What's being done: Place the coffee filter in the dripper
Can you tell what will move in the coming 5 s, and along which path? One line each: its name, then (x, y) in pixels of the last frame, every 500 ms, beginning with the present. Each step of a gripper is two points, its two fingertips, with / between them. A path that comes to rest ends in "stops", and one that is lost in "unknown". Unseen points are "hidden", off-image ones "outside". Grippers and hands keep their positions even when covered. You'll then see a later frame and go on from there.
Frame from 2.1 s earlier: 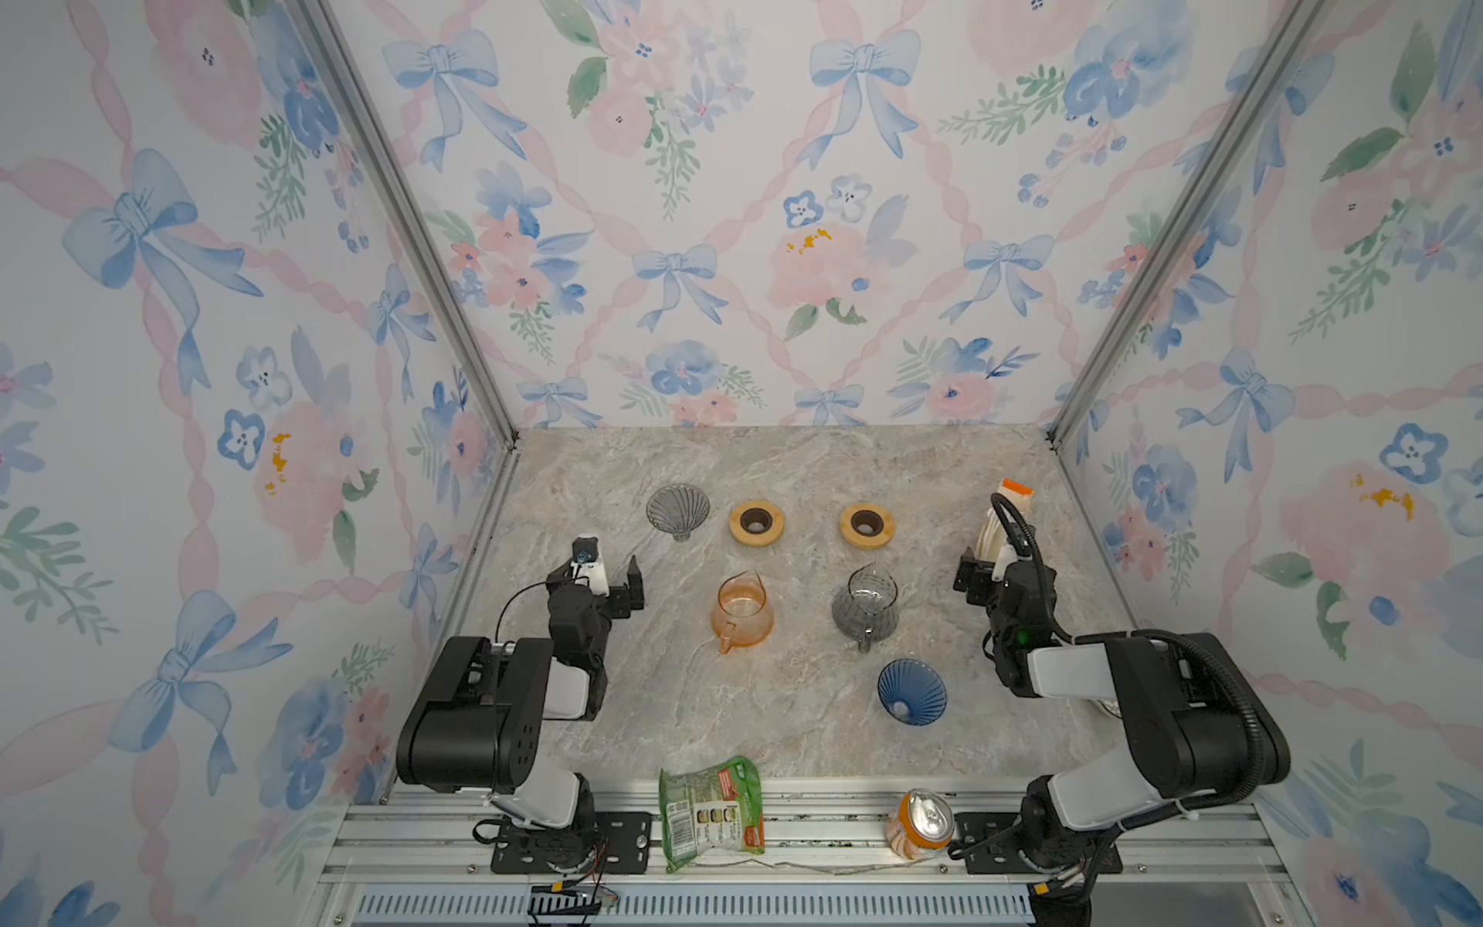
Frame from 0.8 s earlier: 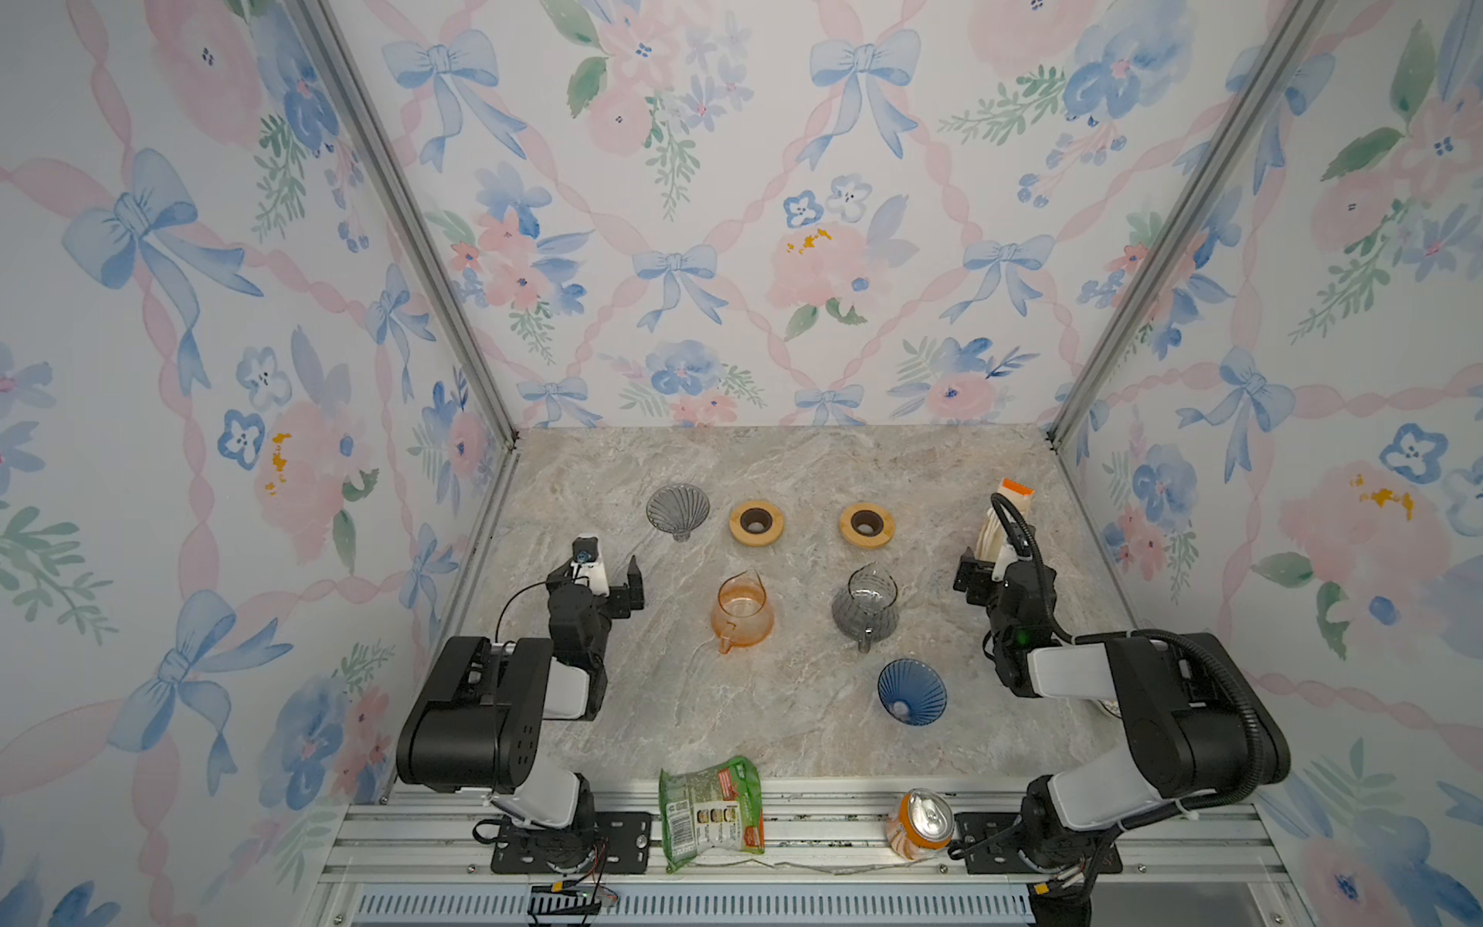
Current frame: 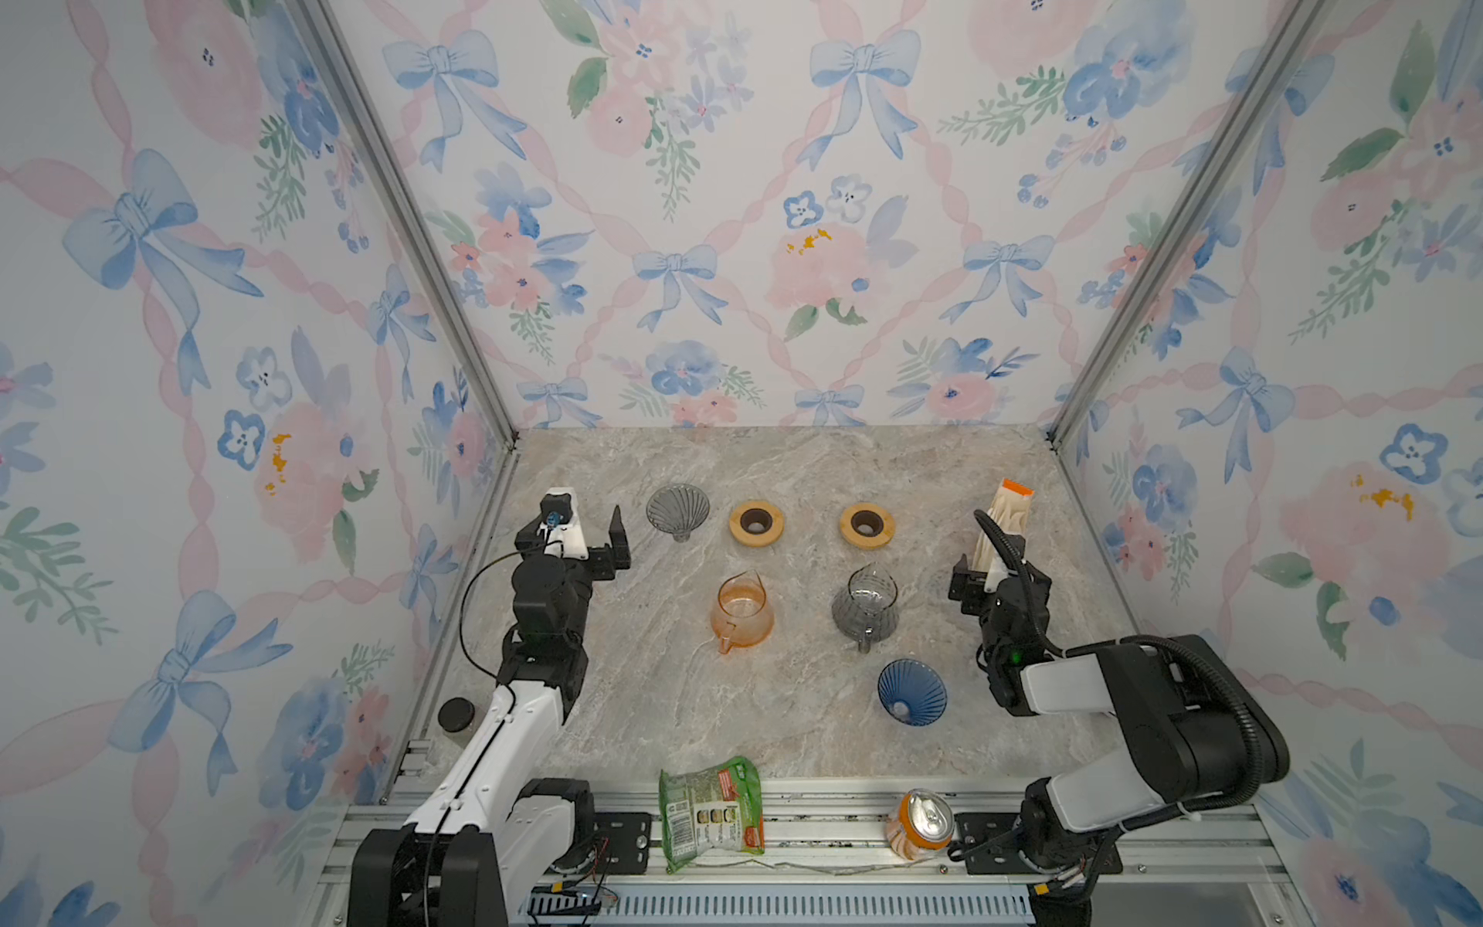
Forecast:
robot's left gripper: (554, 511)/(618, 510) (577, 514)/(640, 519) (616, 499)/(674, 509) (645, 492)/(697, 500) (697, 488)/(733, 493) (740, 485)/(753, 487) (760, 501)/(765, 502) (753, 507)/(755, 507) (733, 499)/(750, 503) (714, 512)/(751, 517) (708, 514)/(750, 520)
robot's right gripper: (964, 558)/(1023, 565) (960, 520)/(1021, 522) (904, 453)/(961, 450) (859, 478)/(904, 480) (838, 497)/(875, 501) (816, 505)/(847, 510) (794, 508)/(821, 515) (786, 513)/(811, 523) (776, 517)/(798, 528) (768, 516)/(790, 528) (758, 515)/(776, 526)

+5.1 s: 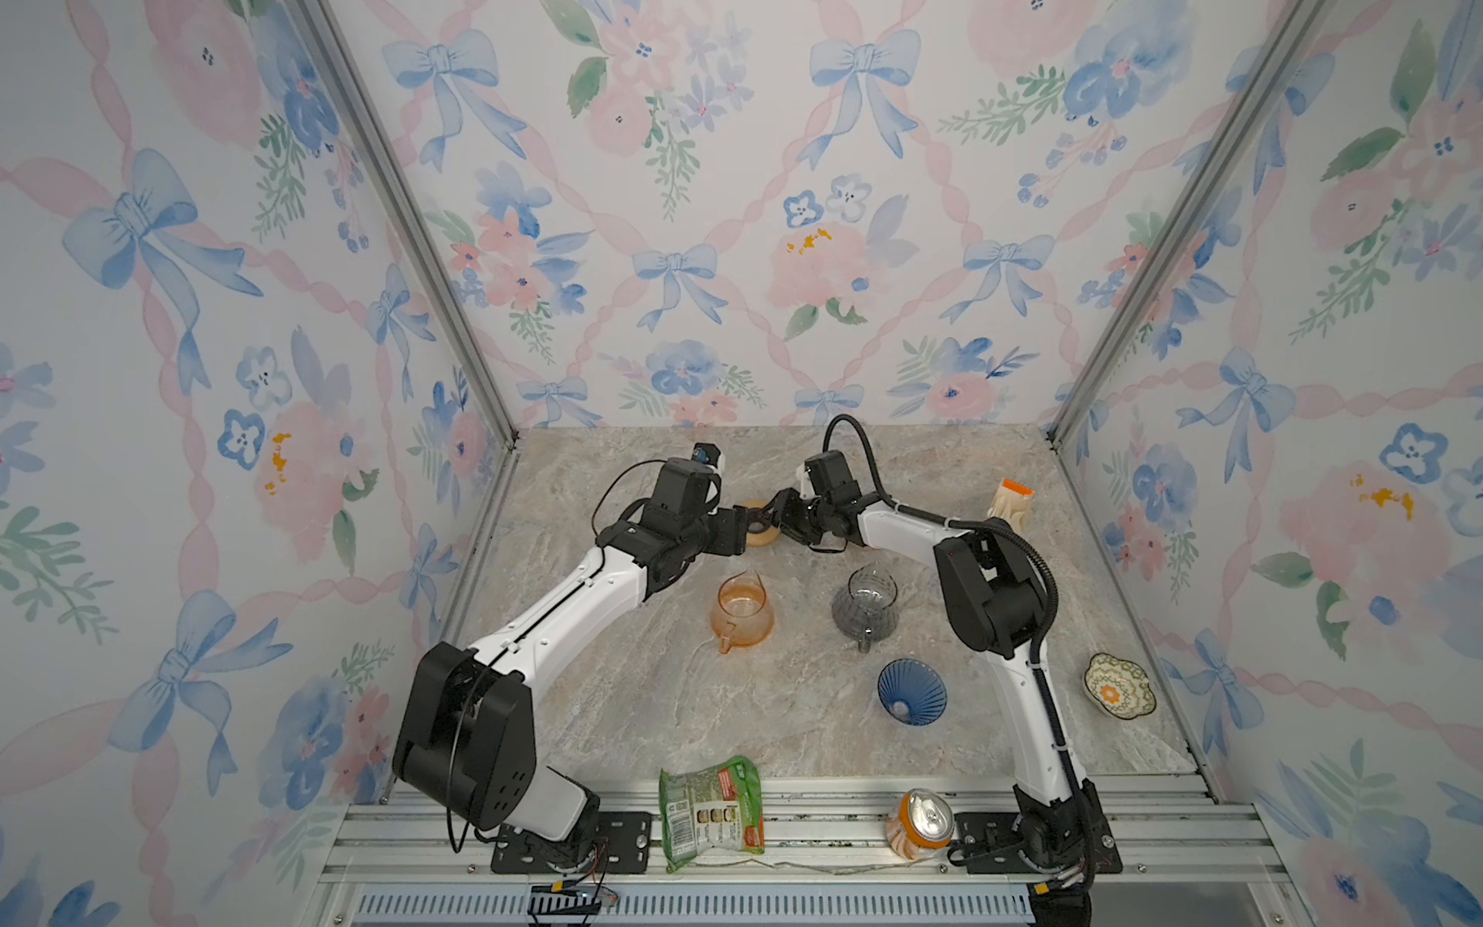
wooden ring holder: (755, 521) (754, 520) (755, 518) (768, 497) (779, 476) (788, 478) (783, 521) (760, 559) (745, 574) (738, 583) (741, 588)
robot's left gripper: (707, 516)/(749, 521) (706, 520)/(748, 525) (706, 520)/(748, 525) (706, 517)/(748, 523) (703, 490)/(752, 500) (684, 494)/(742, 508) (668, 536)/(726, 548) (661, 563)/(718, 571) stops
robot's right gripper: (758, 515)/(775, 526) (759, 517)/(769, 524) (761, 510)/(767, 514) (777, 494)/(782, 498) (790, 463)/(794, 466) (799, 463)/(804, 466) (795, 507)/(799, 509) (767, 546)/(771, 548) (747, 567)/(751, 569) stops

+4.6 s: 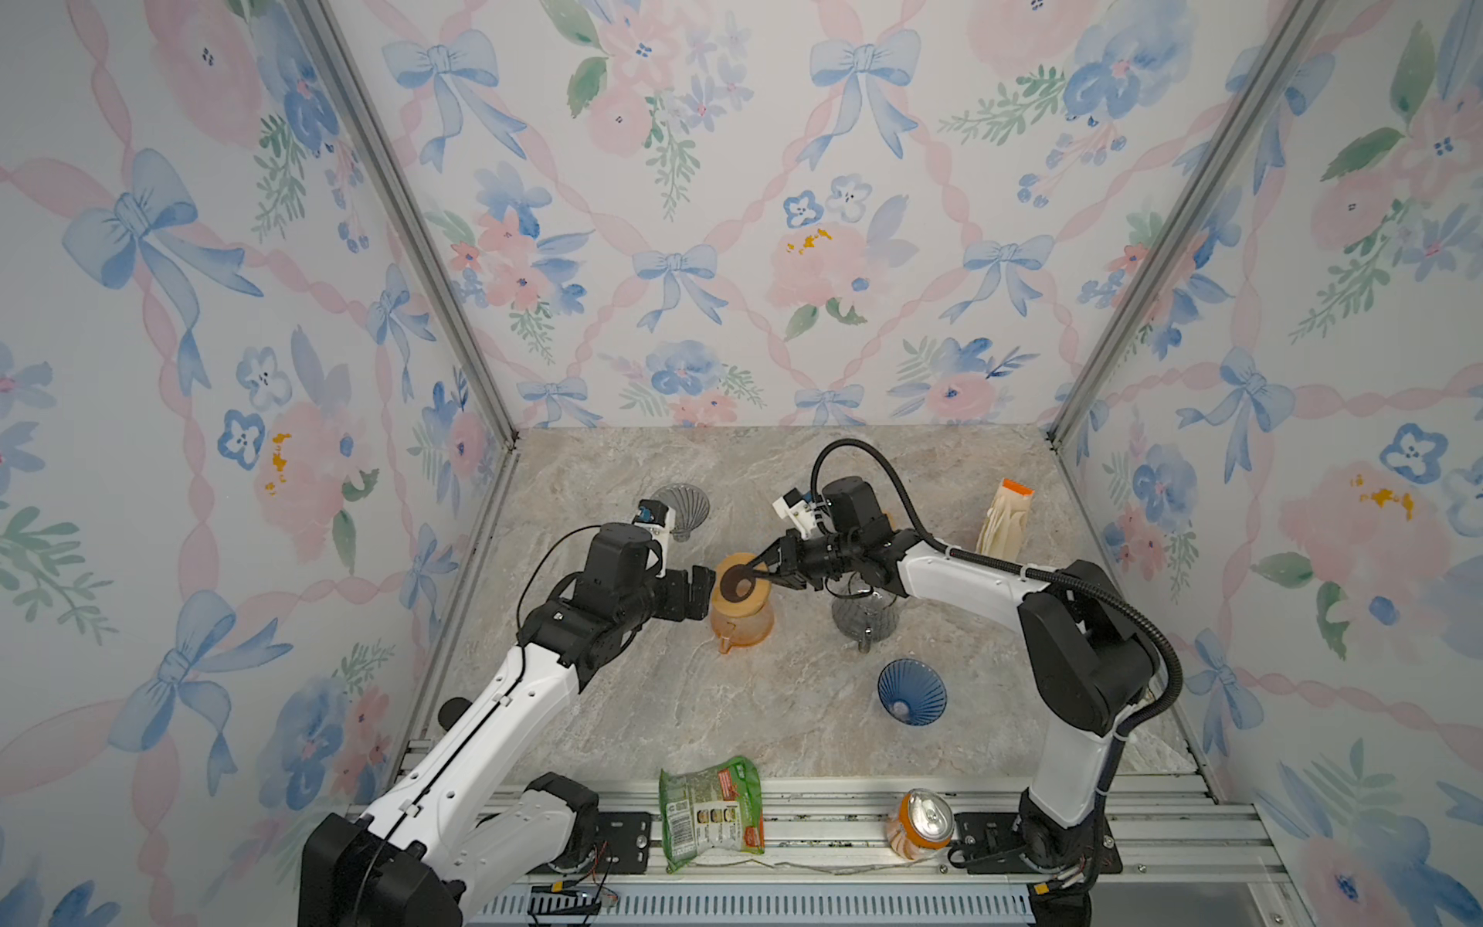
robot's left gripper: (656, 570)/(713, 577) (656, 570)/(713, 577) (657, 571)/(714, 578) (657, 571)/(714, 578) (655, 559)/(712, 565) (646, 518)/(707, 521) (625, 488)/(686, 485) (632, 501)/(685, 493) (632, 504)/(677, 493) (629, 518)/(671, 506) (633, 523)/(671, 512)
robot's right gripper: (745, 571)/(749, 573) (749, 576)/(754, 579) (753, 579)/(763, 584) (765, 579)/(777, 584) (769, 568)/(794, 569) (763, 543)/(806, 530) (767, 540)/(811, 511) (769, 560)/(812, 526) (766, 565)/(809, 530) (756, 573)/(796, 538) (752, 569)/(794, 538)

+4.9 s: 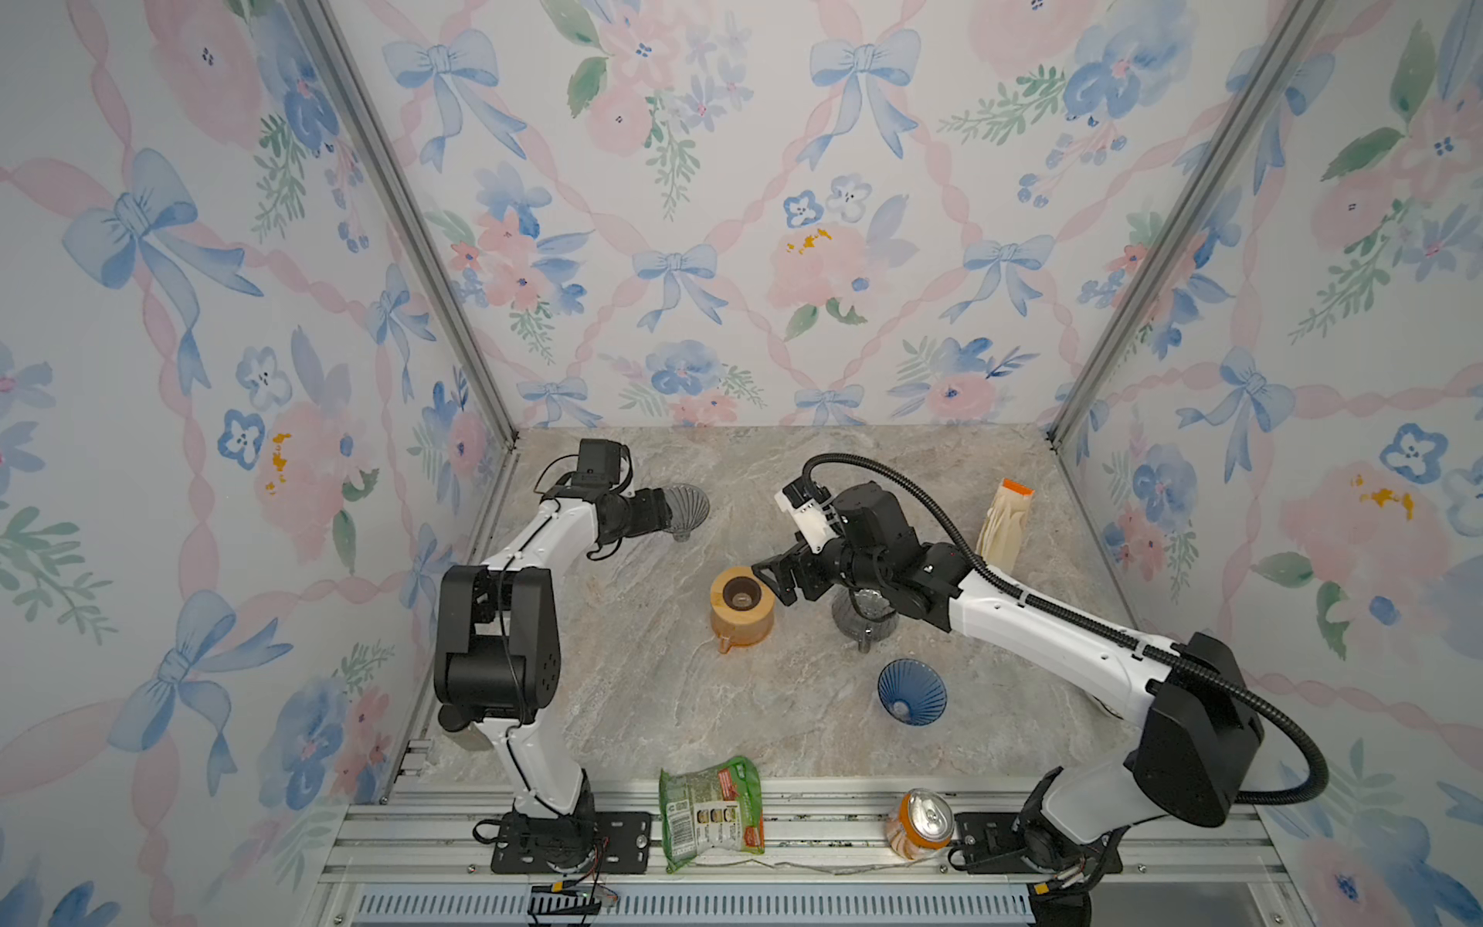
grey ribbed glass dripper: (677, 510) (677, 510) (677, 510) (679, 510) (680, 510) (681, 510) (685, 512) (688, 491) (693, 496) (712, 526) (728, 558)
robot's left gripper: (632, 525)/(671, 514) (638, 519)/(674, 508) (648, 525)/(673, 518) (654, 519)/(672, 513) (657, 519)/(669, 515) (659, 518)/(667, 515) (665, 517)/(667, 516) (668, 499)/(669, 498) (668, 493)/(670, 493) (691, 528)/(692, 528) (703, 559)/(704, 558)
robot's right gripper: (753, 570)/(795, 538) (751, 567)/(794, 536) (756, 566)/(800, 536) (758, 569)/(802, 538) (758, 570)/(803, 539) (760, 573)/(806, 541) (764, 567)/(811, 536) (771, 573)/(816, 539) (789, 568)/(835, 534) (801, 578)/(844, 540) (813, 596)/(851, 551)

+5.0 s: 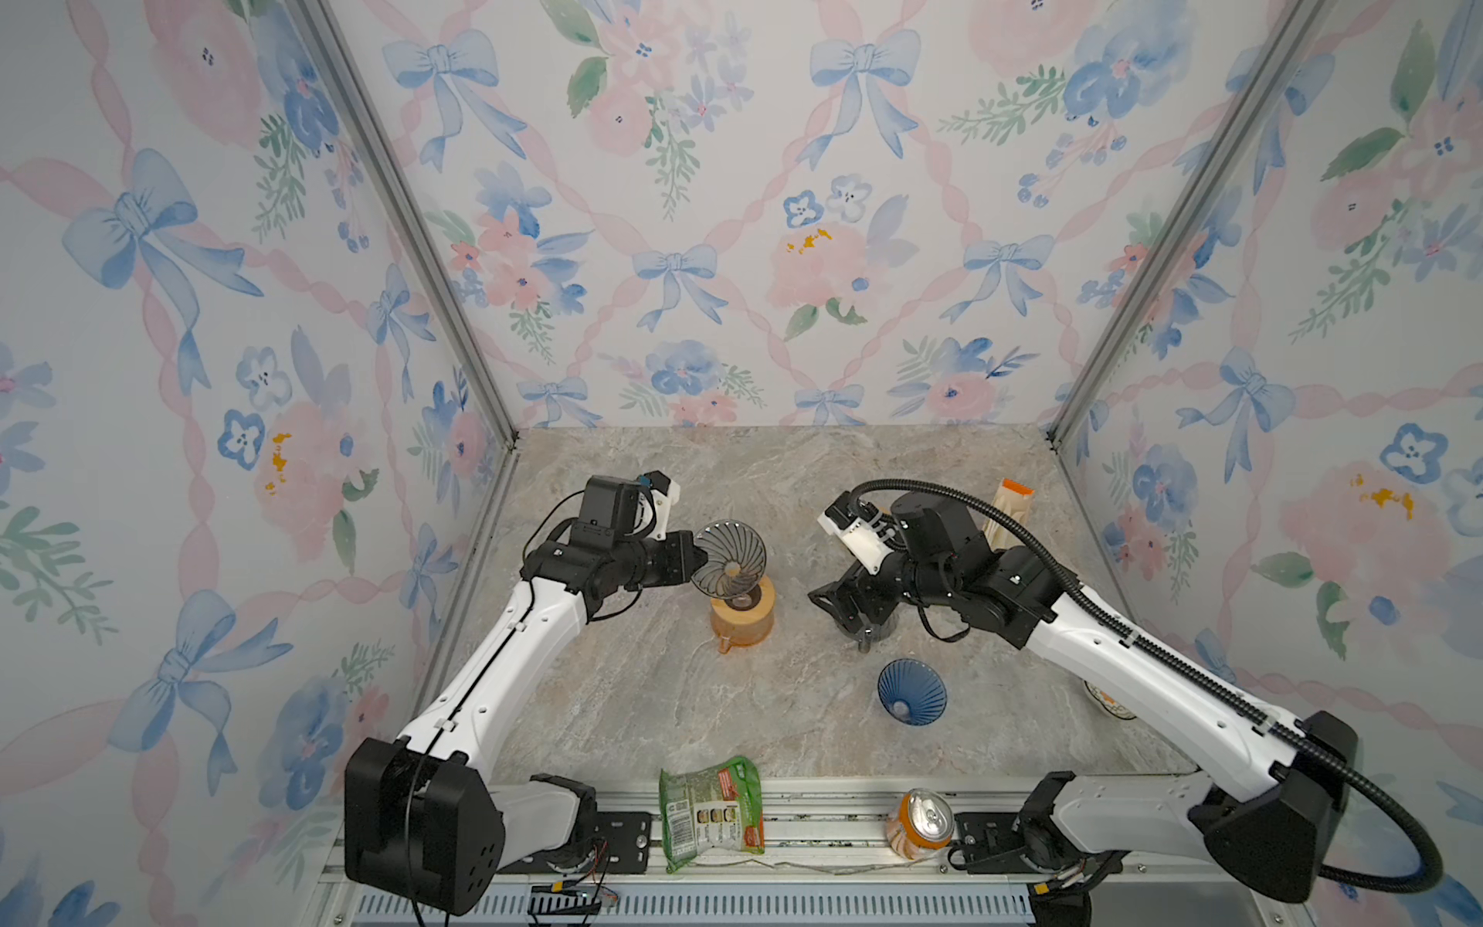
robot's left gripper: (703, 559)/(704, 558) (708, 576)/(710, 576) (715, 586)/(716, 586) (716, 584)/(718, 584) (714, 570)/(724, 569) (717, 560)/(727, 560) (716, 555)/(727, 554) (713, 555)/(728, 554) (708, 544)/(725, 543) (700, 557)/(710, 556) (703, 561)/(711, 560)
robot's right gripper: (813, 596)/(851, 551) (812, 600)/(850, 555) (809, 597)/(847, 553) (804, 593)/(844, 555) (789, 572)/(831, 542) (769, 565)/(814, 540) (760, 565)/(805, 544) (754, 564)/(799, 544) (752, 561)/(792, 546) (764, 549)/(788, 544) (763, 551)/(784, 549)

